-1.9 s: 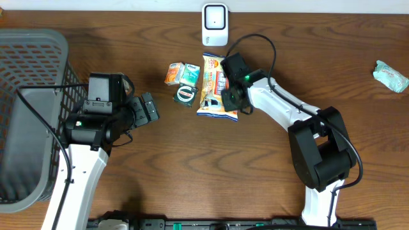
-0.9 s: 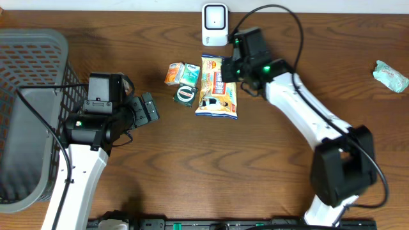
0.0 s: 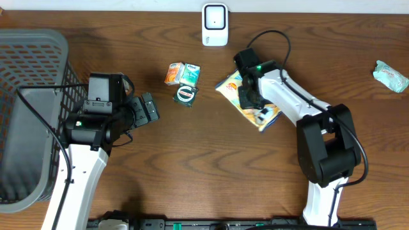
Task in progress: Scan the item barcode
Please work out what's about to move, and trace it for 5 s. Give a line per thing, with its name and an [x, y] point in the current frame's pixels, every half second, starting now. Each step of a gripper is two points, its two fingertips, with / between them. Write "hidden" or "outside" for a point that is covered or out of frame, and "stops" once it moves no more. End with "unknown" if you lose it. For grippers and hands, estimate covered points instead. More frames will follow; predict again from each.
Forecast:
yellow snack bag: [249, 100] [250, 101] [255, 99] [252, 98] [233, 101] [226, 102] [226, 102] [226, 102] [234, 93] [235, 92] [242, 96]
right gripper: [241, 91]/[243, 106] [224, 91]/[230, 108] [224, 100]/[231, 115] [225, 103]/[232, 115] [223, 97]/[227, 103] [233, 100]/[235, 103] [216, 105]/[220, 112] [203, 113]/[210, 123] [208, 112]/[214, 119] [222, 98]/[226, 103] [242, 93]/[244, 96]

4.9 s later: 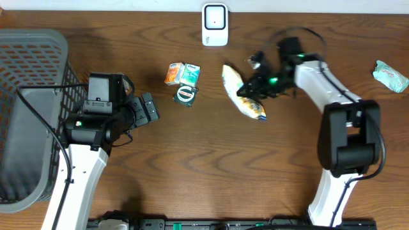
yellow snack bag: [243, 93] [237, 109] [236, 111] [236, 111] [235, 111] [234, 113] [245, 106] [257, 99] [264, 94] [253, 97] [242, 101]
right gripper: [237, 93]/[240, 96] [260, 95]/[262, 98] [256, 96]/[266, 102] [246, 94]/[254, 99] [234, 108]/[241, 113] [236, 112]/[240, 115] [240, 110]/[244, 114] [243, 107]/[248, 113] [243, 103]/[248, 112] [228, 100]/[233, 109] [214, 96]/[219, 106]

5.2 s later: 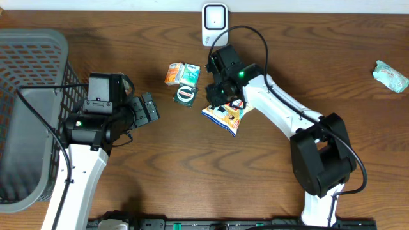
yellow snack bag: [238, 102] [239, 104] [240, 106] [242, 105] [245, 101] [249, 97] [244, 96] [240, 99] [248, 105] [253, 109] [253, 110]
right gripper: [208, 95]/[213, 105] [225, 107]/[231, 119] [230, 108]/[237, 123] [213, 104]/[221, 120] [215, 110]/[223, 123] [218, 116]/[225, 125] [222, 109]/[228, 117] [235, 98]/[239, 105] [260, 94]/[262, 97] [272, 94]/[275, 99] [265, 105]/[269, 114]

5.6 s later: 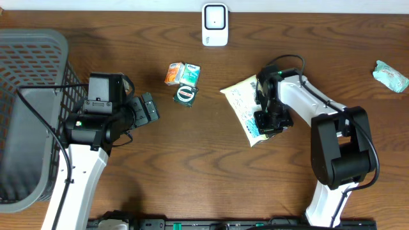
right gripper: [256, 117]/[261, 132] [251, 85]/[255, 99] [249, 84]/[253, 97] [247, 83]/[250, 96] [244, 84]/[247, 97] [241, 85]/[245, 99] [240, 91]/[244, 104] [244, 108]/[249, 122] [249, 98]/[253, 114] [257, 91]/[257, 108] [258, 113]/[256, 122]

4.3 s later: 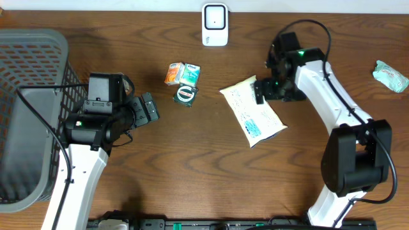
yellow snack bag: [253, 110] [253, 110] [248, 109] [251, 98] [245, 100] [254, 104] [261, 105] [261, 105] [261, 104] [262, 101] [263, 99]
right gripper: [256, 84]/[259, 103] [259, 102]/[254, 117] [258, 121]/[260, 124] [261, 106]/[264, 109] [255, 106]/[257, 109] [268, 100]/[273, 103] [267, 97]/[273, 104] [247, 100]/[251, 112] [244, 106]/[247, 121] [265, 92]/[266, 108] [267, 90]/[269, 106]

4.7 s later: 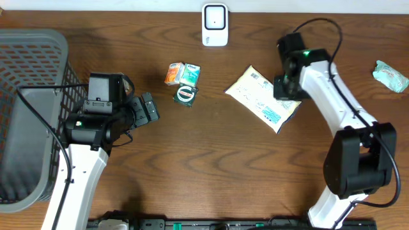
yellow snack bag: [263, 99] [263, 99] [263, 98] [264, 96] [264, 93] [264, 93] [262, 93] [254, 91] [252, 86] [253, 92] [253, 95]
right gripper: [276, 81]/[277, 98] [262, 96]/[264, 112] [258, 102]/[260, 117] [271, 92]/[270, 109] [283, 83]/[281, 101] [289, 83]/[283, 97] [283, 89]/[278, 101] [274, 95]/[275, 99] [274, 79]/[275, 81] [277, 81]/[278, 85] [279, 79]/[284, 90]

